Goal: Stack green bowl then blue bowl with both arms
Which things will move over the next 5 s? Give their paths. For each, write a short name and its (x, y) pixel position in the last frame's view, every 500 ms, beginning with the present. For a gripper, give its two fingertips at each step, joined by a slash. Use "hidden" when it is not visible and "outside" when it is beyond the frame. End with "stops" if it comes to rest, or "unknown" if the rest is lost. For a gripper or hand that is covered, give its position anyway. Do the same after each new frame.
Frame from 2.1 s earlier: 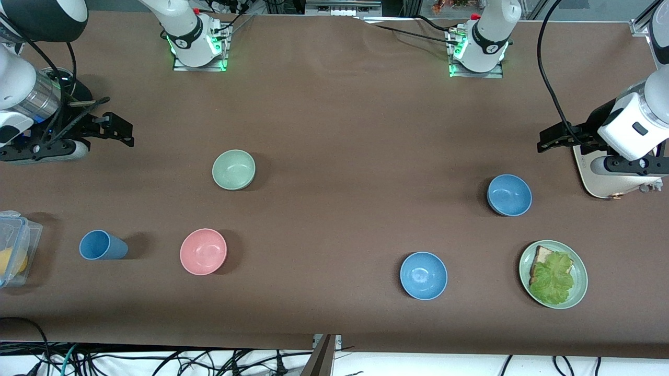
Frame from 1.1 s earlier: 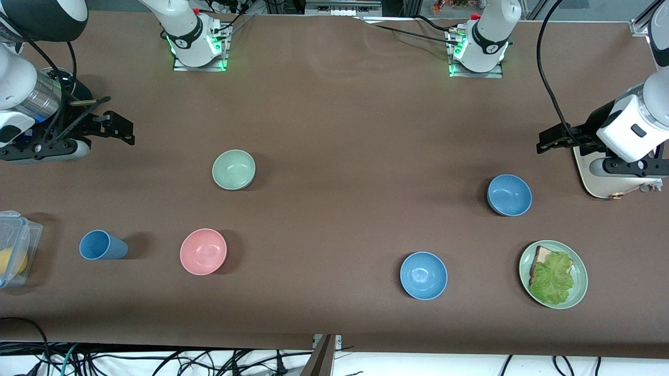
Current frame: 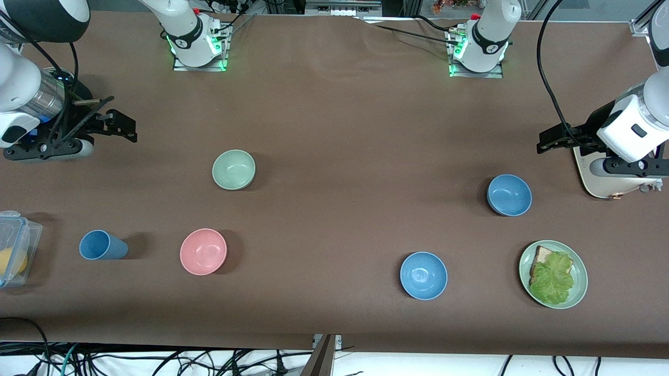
green bowl: (233, 169) (233, 169) (233, 169) (233, 169) (233, 169) (233, 169) (233, 169) (233, 169) (233, 169) (260, 169) (291, 168)
robot's right gripper: (95, 143)/(134, 138) (96, 142)/(135, 138) (96, 141)/(135, 137) (93, 138)/(131, 134) (96, 142)/(135, 138) (104, 146)/(142, 142) (167, 163)/(196, 162) (210, 161)/(236, 161) (209, 169)/(231, 168) (222, 173)/(225, 173) (255, 171)/(257, 171)

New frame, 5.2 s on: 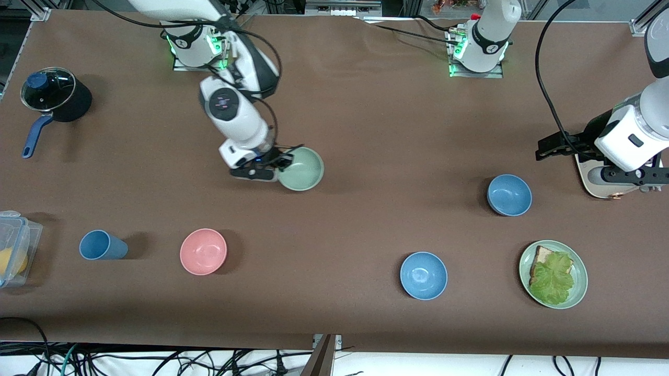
green bowl: (301, 168) (318, 172) (333, 175) stops
blue bowl: (509, 195) (509, 195) (509, 195) (509, 195) (509, 195) (509, 195) (505, 195) (446, 194) (380, 187) (348, 176) (335, 171)
robot's left gripper: (538, 156)/(577, 157) (544, 158)/(583, 159) (559, 177)/(595, 180) (547, 194)/(575, 194) (527, 201)/(551, 202) (524, 195)/(537, 196) (522, 197)/(524, 197) (476, 201)/(477, 201) (398, 188)/(400, 188) (368, 177)/(369, 177) (356, 171)/(357, 171)
robot's right gripper: (282, 168)/(283, 168) (323, 168)/(325, 169) (284, 179)/(304, 184) (168, 173)/(201, 178) (127, 158)/(161, 162) (122, 159)/(156, 162) (124, 158)/(159, 161) (117, 158)/(152, 160) stops

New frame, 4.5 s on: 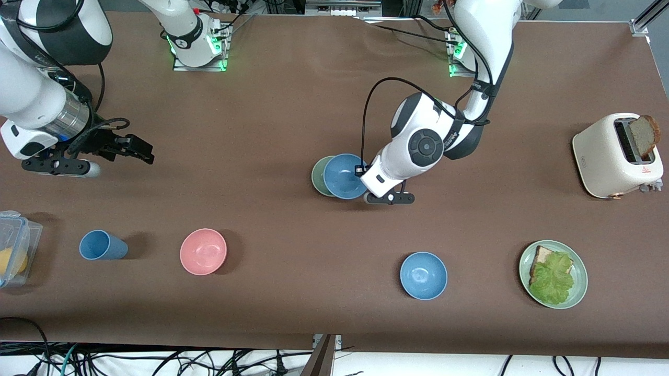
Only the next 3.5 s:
robot's left gripper: (367, 176)/(368, 176) (355, 171)/(357, 171) (350, 175)/(363, 175) (378, 180)/(409, 177) (486, 183)/(520, 178) (547, 157)/(583, 155) (554, 152)/(592, 152) unknown

